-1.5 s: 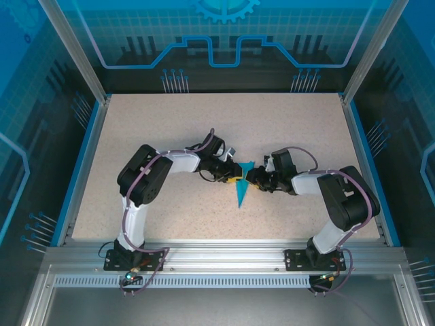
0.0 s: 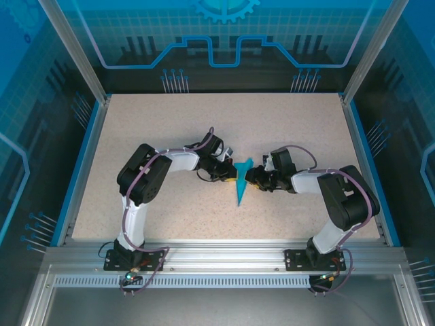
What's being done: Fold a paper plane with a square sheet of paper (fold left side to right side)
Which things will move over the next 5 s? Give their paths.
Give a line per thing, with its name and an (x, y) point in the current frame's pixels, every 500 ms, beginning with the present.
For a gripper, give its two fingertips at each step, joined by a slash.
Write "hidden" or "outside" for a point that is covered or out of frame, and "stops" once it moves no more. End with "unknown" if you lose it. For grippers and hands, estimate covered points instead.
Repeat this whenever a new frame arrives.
robot's left gripper: (236, 179)/(237, 178) (236, 179)/(236, 179) (236, 179)/(236, 179) (235, 179)/(235, 179) (235, 179)/(235, 178) (230, 176)/(234, 175) (233, 178)/(236, 177) (240, 190)/(243, 189) (238, 195)/(241, 194) stops
robot's right gripper: (245, 178)/(249, 182) (245, 171)/(250, 174) (241, 168)/(244, 170) (242, 171)/(245, 173) (243, 173)/(246, 175) (243, 174)/(247, 176) (243, 174)/(246, 176) (243, 174)/(246, 176) (243, 174)/(246, 176) (243, 174)/(246, 176) (248, 175)/(248, 175)

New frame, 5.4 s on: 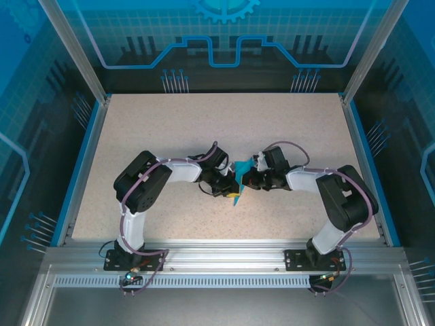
robot's right gripper: (242, 182)/(242, 182) (240, 182)/(241, 183) (241, 182)/(241, 182) (248, 173)/(248, 173) (253, 164)/(253, 164) (260, 156)/(260, 156) (243, 176)/(244, 176) (238, 183)/(239, 183) stops

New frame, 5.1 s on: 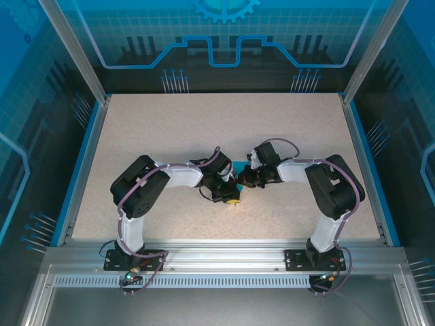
robot's left gripper: (238, 202)/(238, 202) (237, 202)/(237, 202) (232, 207)/(232, 207) (237, 198)/(237, 198) (236, 198)/(236, 197) (236, 198)/(236, 198) (236, 198)/(237, 197) (236, 197)/(237, 197) (229, 181)/(239, 178) (202, 177)/(216, 172) (199, 177)/(213, 172)
robot's right gripper: (238, 183)/(238, 183) (237, 183)/(237, 183) (237, 183)/(237, 183) (237, 183)/(237, 183) (237, 182)/(237, 182) (237, 186)/(237, 186) (239, 184)/(239, 184) (247, 169)/(247, 169) (247, 161)/(255, 164) (235, 180)/(247, 182) (241, 180)/(241, 180)

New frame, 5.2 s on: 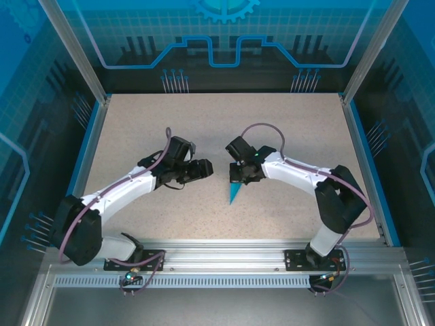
blue paper: (238, 175) (234, 185) (234, 190) (239, 190) (239, 190) (239, 190) (238, 189) (235, 175) (239, 154) (241, 146) (241, 146)
robot's left gripper: (195, 175)/(210, 171) (181, 167)/(199, 162) (180, 170)/(198, 164) (179, 171)/(198, 165) (177, 170)/(198, 163) (176, 169)/(197, 163) (176, 169)/(197, 163) (173, 169)/(194, 164) (170, 165)/(193, 163) (170, 167)/(192, 166) (171, 168)/(194, 166)
robot's right gripper: (238, 178)/(238, 178) (231, 185)/(231, 185) (245, 192)/(246, 193) (244, 188)/(253, 188) (236, 198)/(249, 197) (236, 198)/(242, 197) (237, 200)/(240, 200) (237, 191)/(237, 191) (238, 157)/(238, 157) (241, 155)/(241, 155) (239, 156)/(243, 156)

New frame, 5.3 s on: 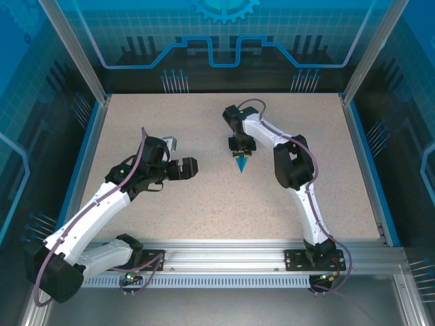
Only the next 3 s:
robot's left gripper: (171, 167)/(194, 166) (170, 166)/(192, 163) (152, 159)/(173, 149) (129, 161)/(152, 153) (134, 162)/(157, 158) (144, 156)/(166, 156) (143, 153)/(165, 153)
robot's right gripper: (239, 157)/(244, 156) (240, 156)/(248, 155) (256, 154)/(272, 152) (288, 163)/(313, 166) (284, 159)/(308, 158) (279, 156)/(301, 152) (279, 155)/(301, 151)

